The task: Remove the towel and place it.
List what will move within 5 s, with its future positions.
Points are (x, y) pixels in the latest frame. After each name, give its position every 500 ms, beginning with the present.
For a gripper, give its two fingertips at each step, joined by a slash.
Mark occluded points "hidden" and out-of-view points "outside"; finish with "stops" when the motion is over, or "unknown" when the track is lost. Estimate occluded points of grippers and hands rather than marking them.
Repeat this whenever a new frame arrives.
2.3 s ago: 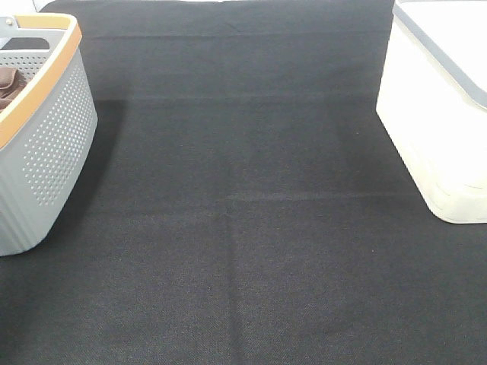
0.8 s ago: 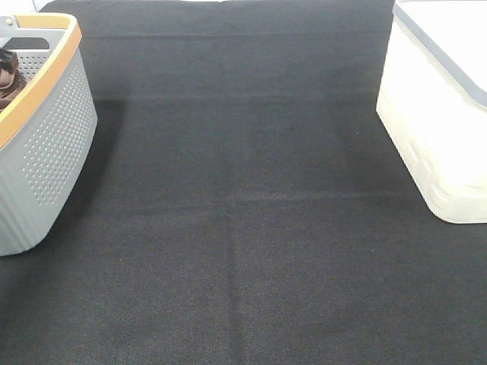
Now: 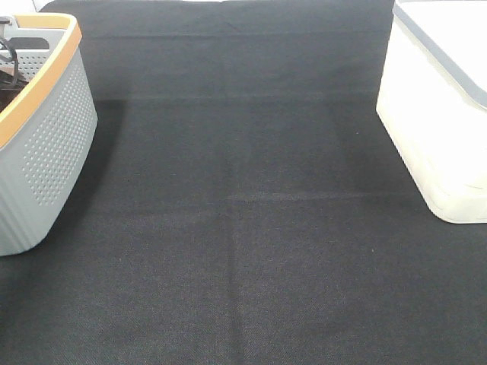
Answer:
brown towel: (5, 97) (5, 97) (5, 97) (6, 90) (10, 69) (25, 50) (82, 43) (137, 39) (185, 49) (233, 60) (230, 66)
right gripper: outside outside outside outside outside outside outside outside outside (332, 94)/(336, 113) (304, 91)/(308, 109)

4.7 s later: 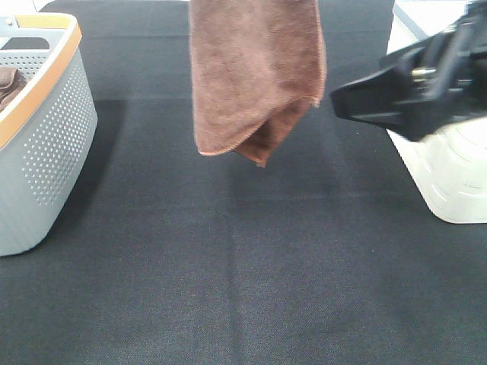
brown towel: (255, 65) (209, 66) (240, 65) (208, 71) (223, 69) (222, 73) (224, 76) (228, 73) (216, 87) (216, 86) (234, 69)
right gripper: (332, 94)/(336, 113) (280, 89)/(285, 106) (263, 75)/(267, 93) (263, 79)/(268, 97) (265, 79)/(270, 96) (267, 68)/(271, 89) (268, 68)/(269, 91) (273, 74)/(268, 98) (254, 89)/(258, 105) (312, 48)/(319, 57) outside

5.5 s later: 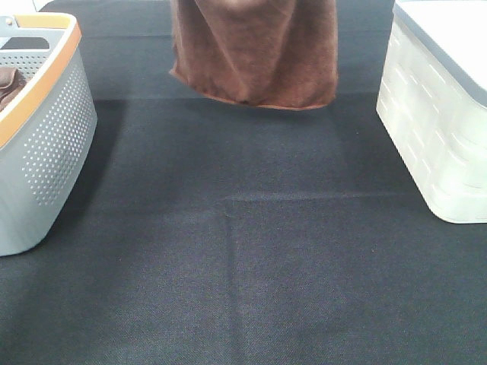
brown towel: (256, 47) (239, 60) (239, 85) (239, 111) (229, 139) (225, 167) (226, 193) (230, 212) (233, 219) stops
left gripper: outside outside outside (134, 108)/(141, 110) (126, 162)/(134, 164) (115, 216)/(123, 218) (99, 257)/(107, 260) (74, 260)/(109, 275) (56, 243)/(113, 264) (47, 219)/(112, 240) (45, 222)/(111, 243)
right gripper: outside (291, 2)/(297, 5) (305, 49)/(311, 52) (320, 99)/(326, 103) (331, 146)/(339, 150) (341, 195)/(349, 199) (344, 232)/(351, 236) (338, 242)/(375, 242) (336, 234)/(392, 233) (341, 214)/(397, 213) (344, 204)/(400, 203)

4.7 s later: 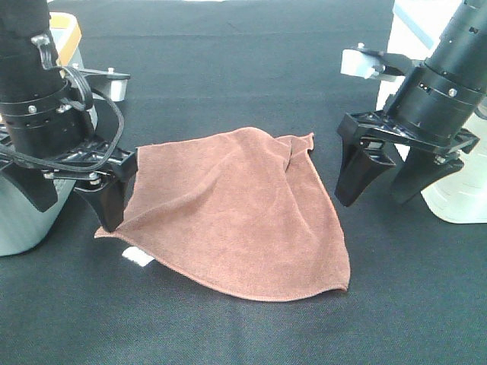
left gripper: (44, 210)/(110, 231) (46, 232)/(112, 254) (48, 254)/(113, 276) (44, 275)/(109, 298) (42, 141)/(114, 158) outside outside outside outside outside outside
right gripper: (344, 204)/(399, 202) (344, 205)/(400, 203) (345, 206)/(400, 204) (345, 206)/(400, 205) (350, 203)/(406, 202) (377, 173)/(436, 172) outside outside outside outside outside

